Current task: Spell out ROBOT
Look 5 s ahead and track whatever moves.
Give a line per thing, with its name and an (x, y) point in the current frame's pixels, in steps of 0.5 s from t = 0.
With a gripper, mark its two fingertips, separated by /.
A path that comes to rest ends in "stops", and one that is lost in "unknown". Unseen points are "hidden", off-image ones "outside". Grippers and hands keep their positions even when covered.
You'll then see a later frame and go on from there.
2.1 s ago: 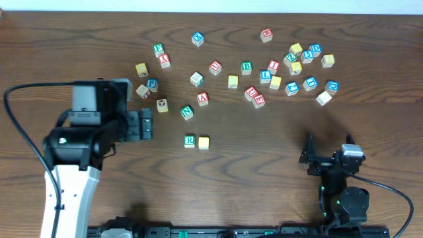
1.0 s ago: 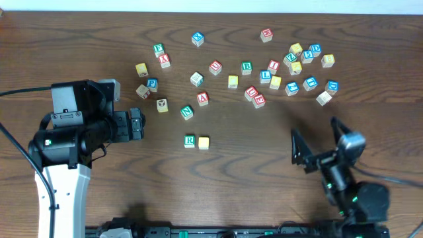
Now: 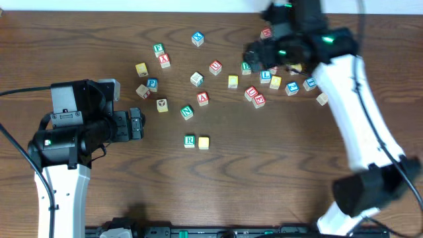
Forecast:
right gripper: (247, 66)/(268, 61) (237, 62)/(264, 61) (235, 69)/(260, 69) (235, 69)/(259, 69) (236, 69)/(257, 69) (239, 69)/(253, 69) (239, 69)/(253, 69) stops

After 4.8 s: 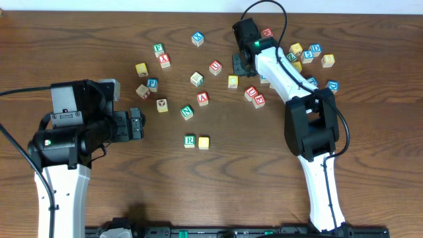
right gripper: (237, 71)/(251, 71) (238, 73)/(251, 72) (254, 48)/(268, 47) (274, 77)/(289, 78) (235, 117)/(249, 120) (227, 128)/(241, 131) (219, 139)/(232, 143) (212, 148)/(225, 152) (208, 150)/(221, 153) stops

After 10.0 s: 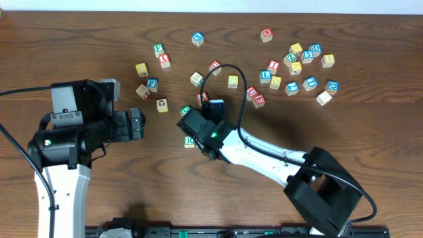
right gripper: (204, 141)/(225, 148) (208, 112)/(229, 121) (245, 78)/(268, 88) (258, 68)/(281, 78) (259, 73)/(281, 82) (259, 78)/(282, 86) (258, 79)/(283, 85) (257, 81)/(283, 86) (260, 82)/(285, 87) (264, 81)/(286, 86) (264, 80)/(285, 85)

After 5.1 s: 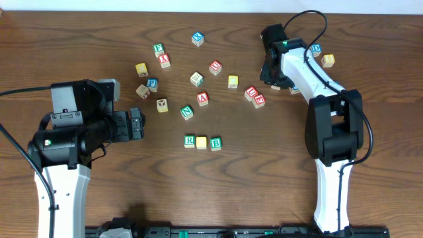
yellow O block: (276, 83) (274, 81) (273, 81) (274, 83) (276, 87) (276, 87) (275, 87) (274, 87) (275, 87) (277, 87) (283, 89)
right gripper: (264, 80)/(285, 85) (263, 78)/(283, 83) (263, 78)/(283, 84) (264, 78)/(285, 84) (272, 72)/(293, 77) (274, 68)/(296, 73) (266, 75)/(287, 81) (264, 81)/(285, 87) (266, 83)/(283, 88) (270, 84)/(284, 88) (276, 86)/(290, 88)

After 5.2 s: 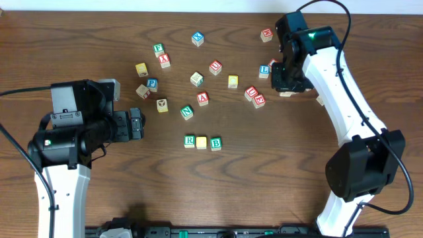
yellow O block: (286, 89) (258, 118) (239, 123) (230, 127) (231, 128) (231, 129) hidden hidden hidden hidden hidden
right gripper: (278, 87)/(293, 88) (251, 117)/(265, 115) (232, 127)/(246, 125) (223, 137)/(236, 134) (223, 138)/(237, 135) (224, 139)/(238, 137) (222, 141)/(236, 139) (219, 142)/(233, 142) stops

